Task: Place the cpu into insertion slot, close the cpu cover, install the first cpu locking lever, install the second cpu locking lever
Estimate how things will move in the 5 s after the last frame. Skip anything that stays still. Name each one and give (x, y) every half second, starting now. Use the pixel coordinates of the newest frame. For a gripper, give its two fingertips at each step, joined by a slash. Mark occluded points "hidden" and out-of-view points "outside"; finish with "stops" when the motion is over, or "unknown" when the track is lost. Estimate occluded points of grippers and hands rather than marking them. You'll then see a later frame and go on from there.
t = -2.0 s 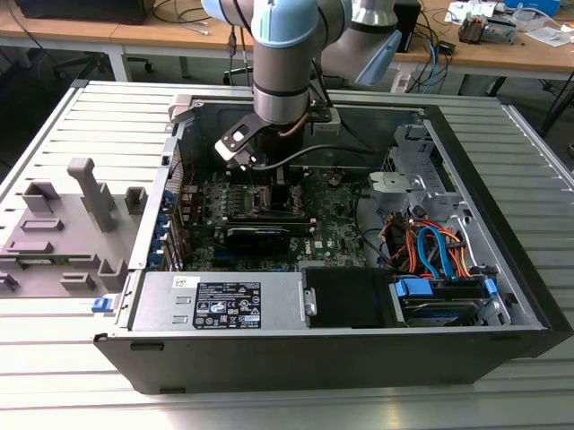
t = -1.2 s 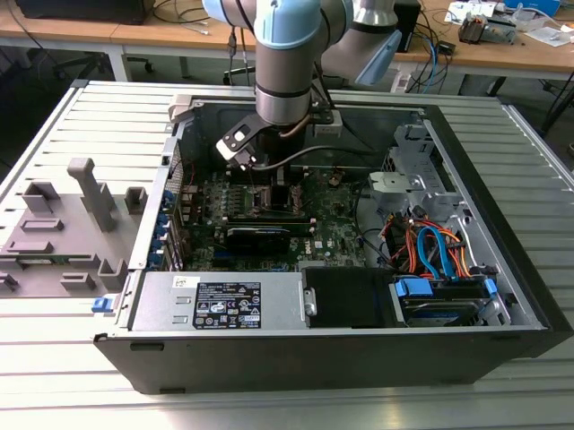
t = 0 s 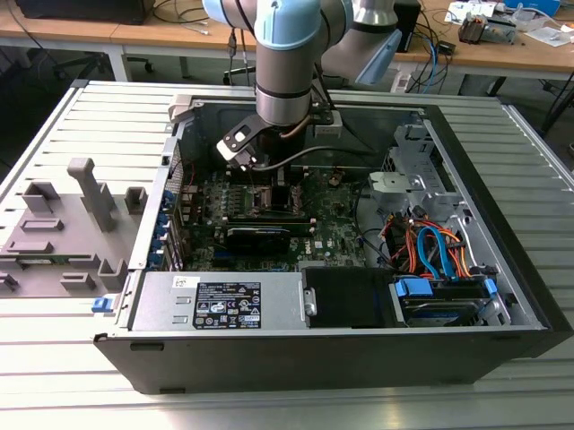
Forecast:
gripper: (279, 212)/(278, 194) (279, 213)/(278, 193) (279, 214)/(278, 191) (279, 214)/(278, 191) (276, 213)/(276, 191) (276, 213)/(275, 191) (273, 212)/(273, 190) (272, 211)/(272, 189) (273, 205)/(272, 183) (274, 203)/(274, 181) (278, 198)/(277, 187)

